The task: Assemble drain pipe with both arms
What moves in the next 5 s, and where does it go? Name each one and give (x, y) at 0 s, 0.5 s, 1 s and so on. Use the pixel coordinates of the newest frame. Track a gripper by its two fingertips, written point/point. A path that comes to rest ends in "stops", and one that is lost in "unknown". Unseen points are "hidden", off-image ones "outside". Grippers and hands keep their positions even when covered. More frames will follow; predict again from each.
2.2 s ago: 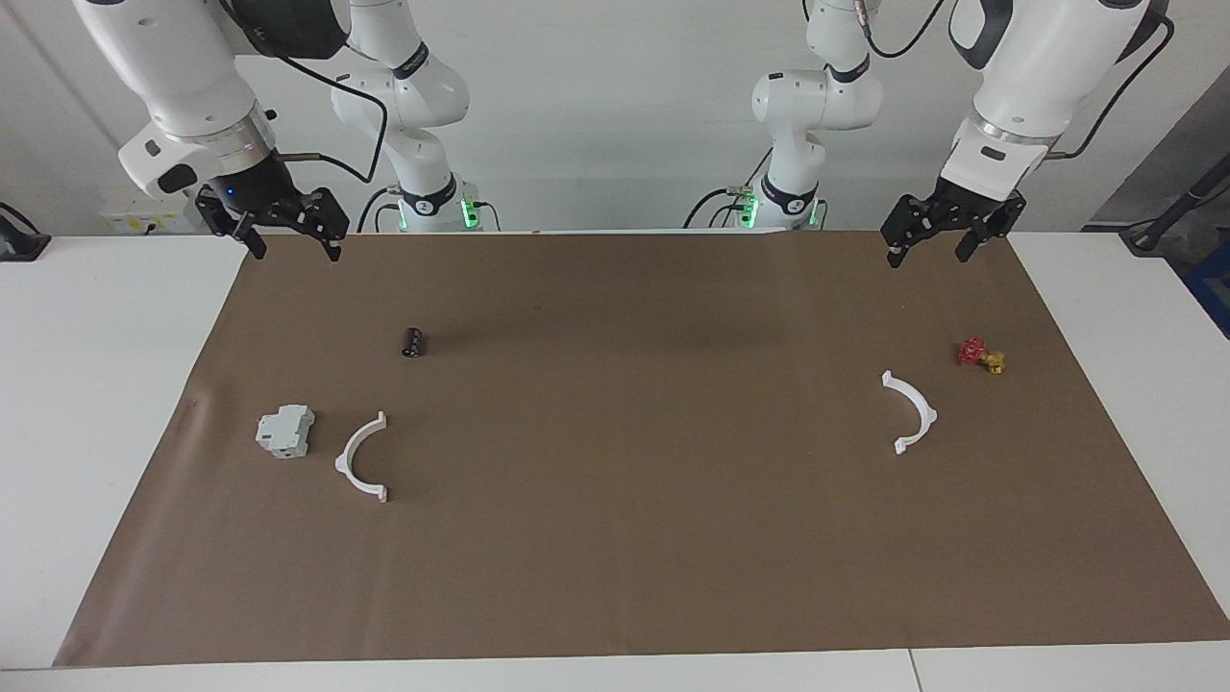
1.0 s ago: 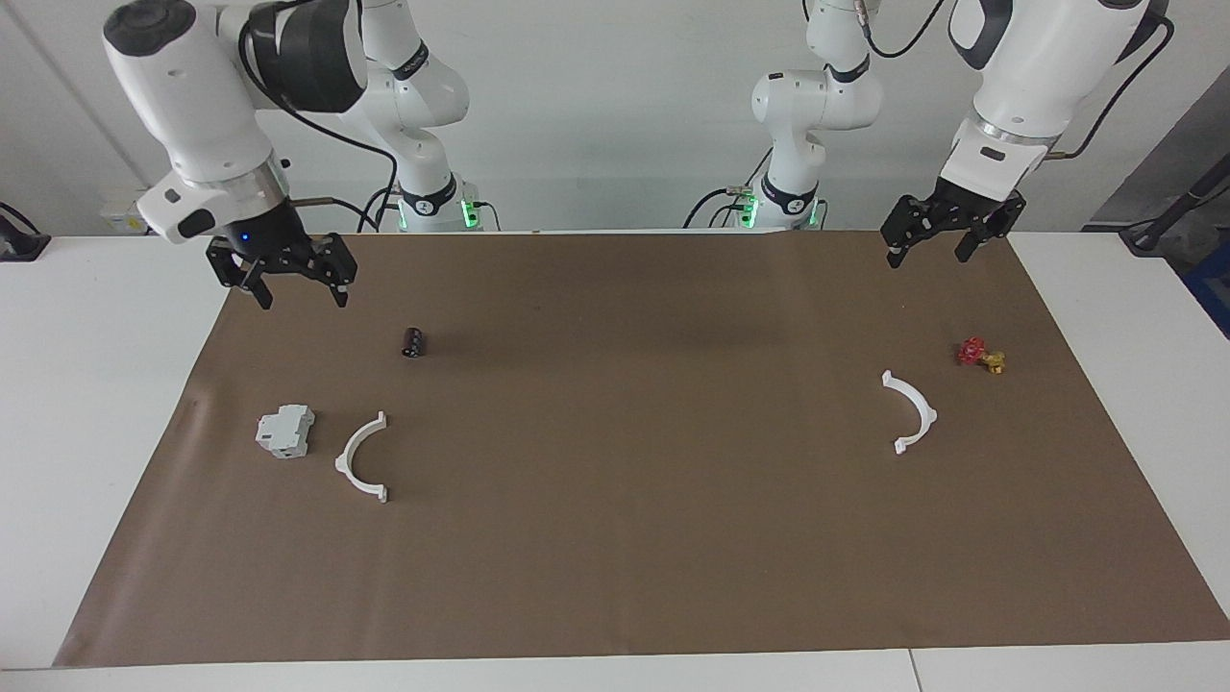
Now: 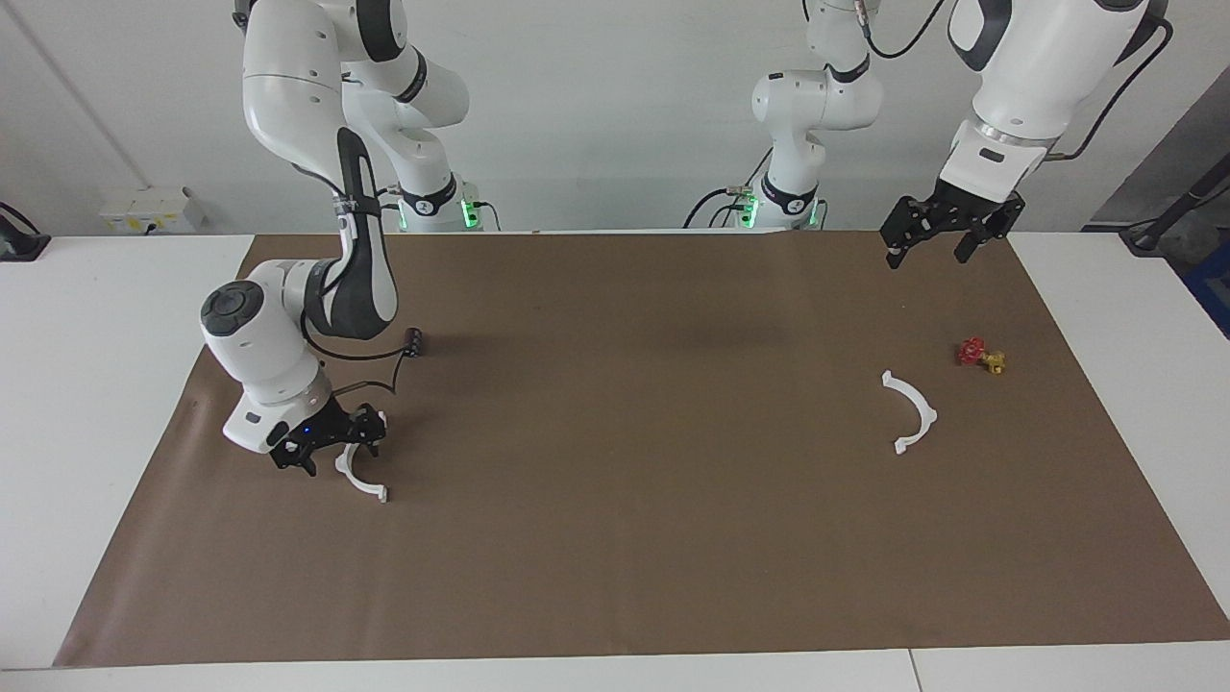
white half-ring pipe clamp: (359, 456) (360, 456) (377, 454) (475, 426) (569, 418) (620, 413) stops
robot's left gripper: (900, 261)/(963, 254) (899, 262)/(963, 255) (899, 263)/(962, 257) (898, 264)/(961, 258) (898, 264)/(961, 258) (897, 265)/(960, 258) (897, 265)/(960, 258) (897, 265)/(960, 259) (897, 266)/(960, 259) (889, 298)/(949, 292) (896, 363)/(951, 357)
robot's right gripper: (313, 471)/(371, 453) (322, 476)/(363, 461) (348, 472)/(360, 468) (451, 434)/(464, 432) (553, 431)/(564, 429) (603, 422)/(614, 420) (604, 425)/(614, 422) (601, 425)/(612, 422) (593, 425)/(623, 418) (476, 393)/(540, 393) (311, 326)/(375, 340)

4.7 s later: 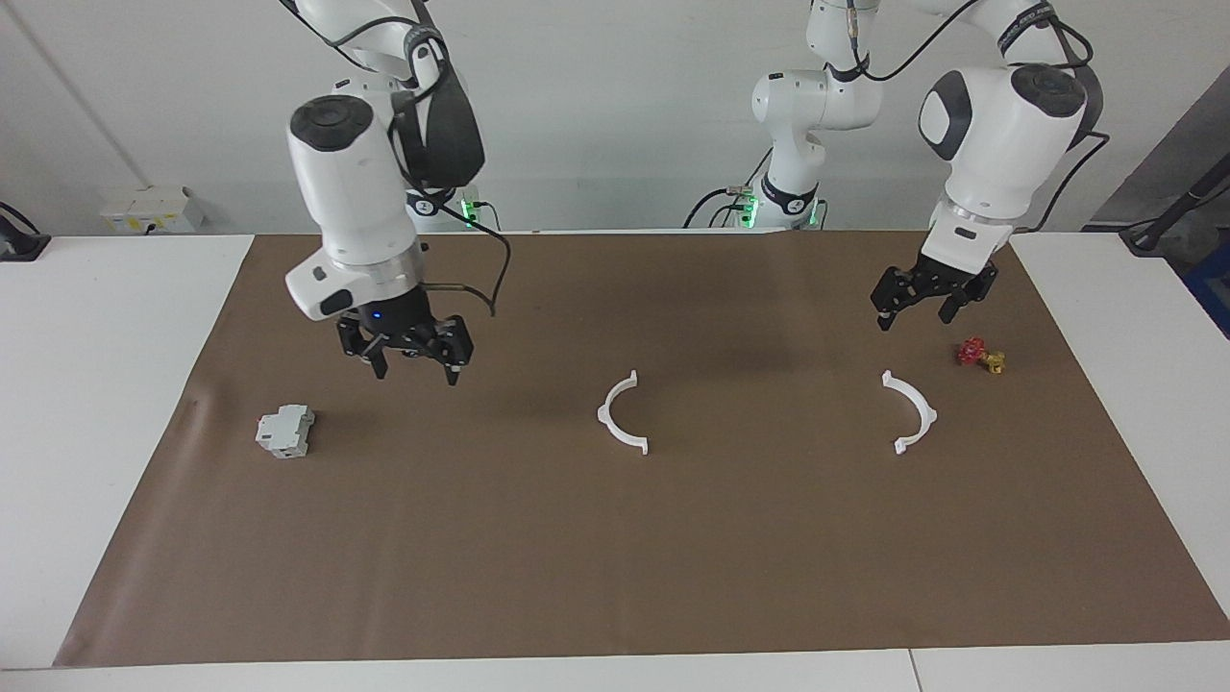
white half-ring pipe clamp: (913, 411) (913, 411) (913, 411) (913, 411) (913, 411) (913, 411) (903, 413) (816, 412) (728, 402) (684, 410) (680, 418)
robot's left gripper: (890, 325)/(947, 317) (915, 369)/(969, 363) (920, 399)/(965, 385) (909, 411)/(943, 388) (907, 410)/(937, 388) (910, 406)/(925, 395) (908, 402)/(911, 400) (824, 398)/(827, 396) (725, 386)/(727, 383) (678, 396)/(680, 394) (680, 408)/(682, 405)
robot's right gripper: (387, 374)/(453, 380) (274, 292)/(339, 305) (241, 245)/(312, 248) stops

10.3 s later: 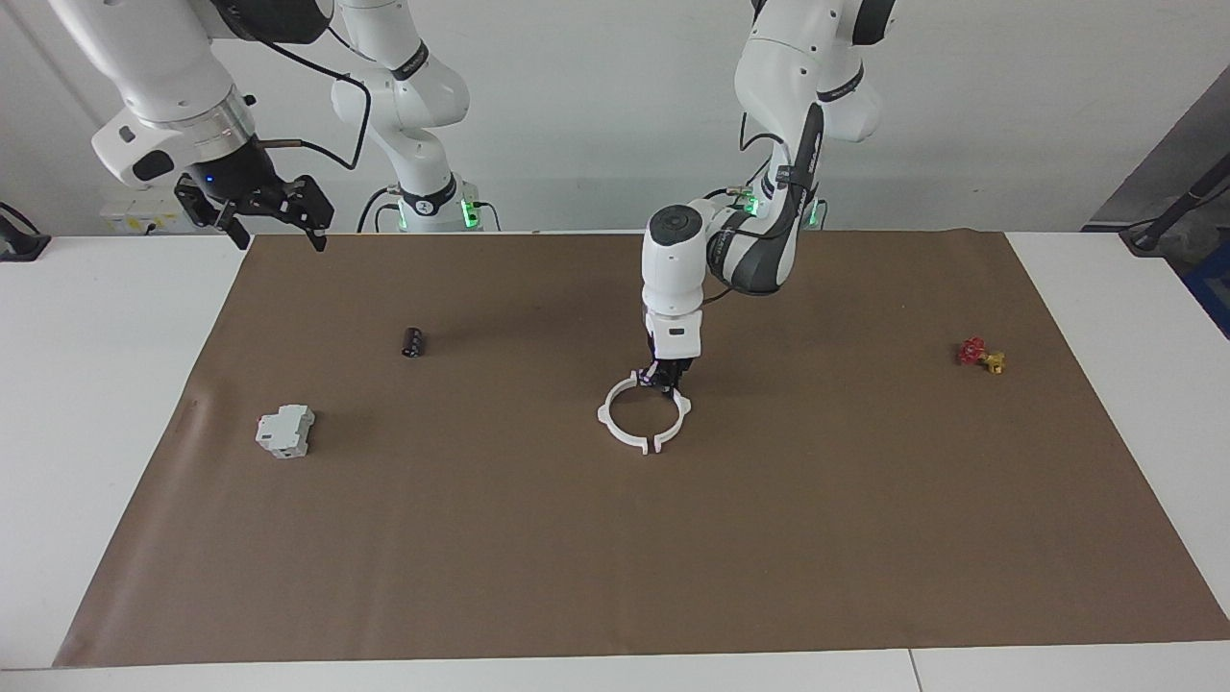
robot's left gripper: (668, 396)/(671, 394) (667, 396)/(669, 394) (662, 395)/(665, 393) (662, 396)/(665, 393) (657, 401)/(674, 387) (649, 405)/(682, 376) (671, 399)/(708, 368) (772, 363)/(817, 332) (870, 336)/(922, 314) (932, 299)/(991, 292) (943, 264)/(1006, 259)

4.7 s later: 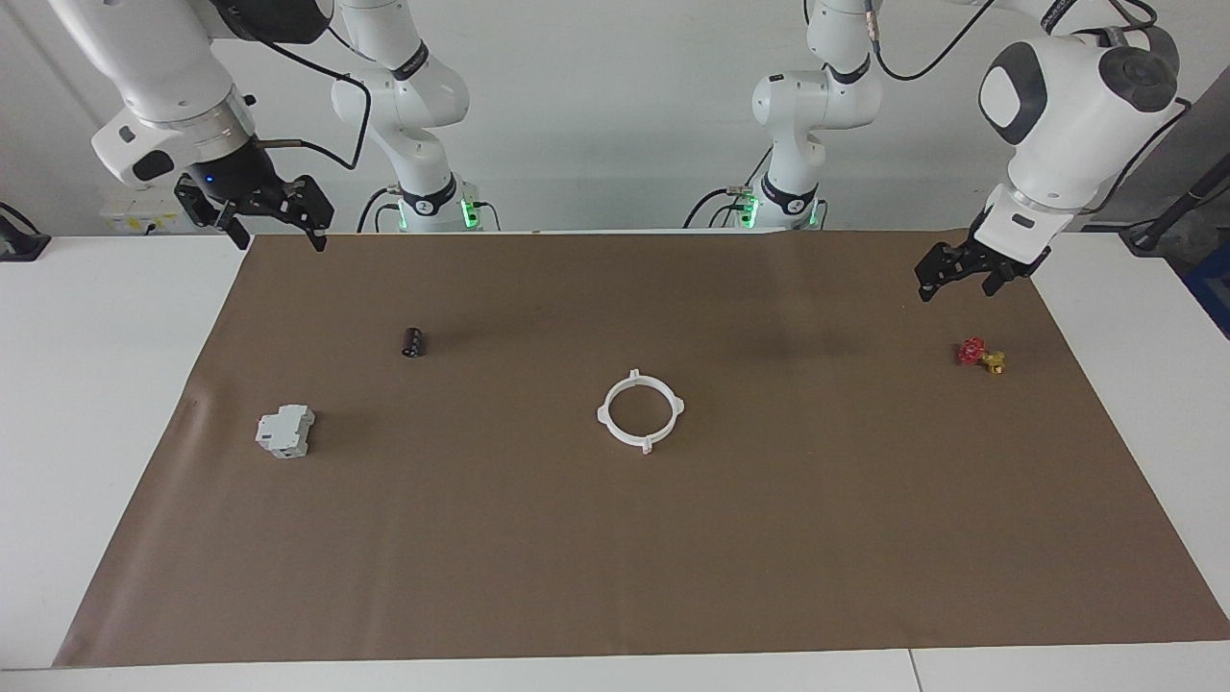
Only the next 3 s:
robot's left gripper: (933, 291)/(992, 285) (940, 268)/(1003, 262) (942, 273)/(1006, 268) (939, 275)/(1003, 270) (934, 249)/(1001, 246) (930, 250)/(997, 248) (926, 260)/(993, 257)

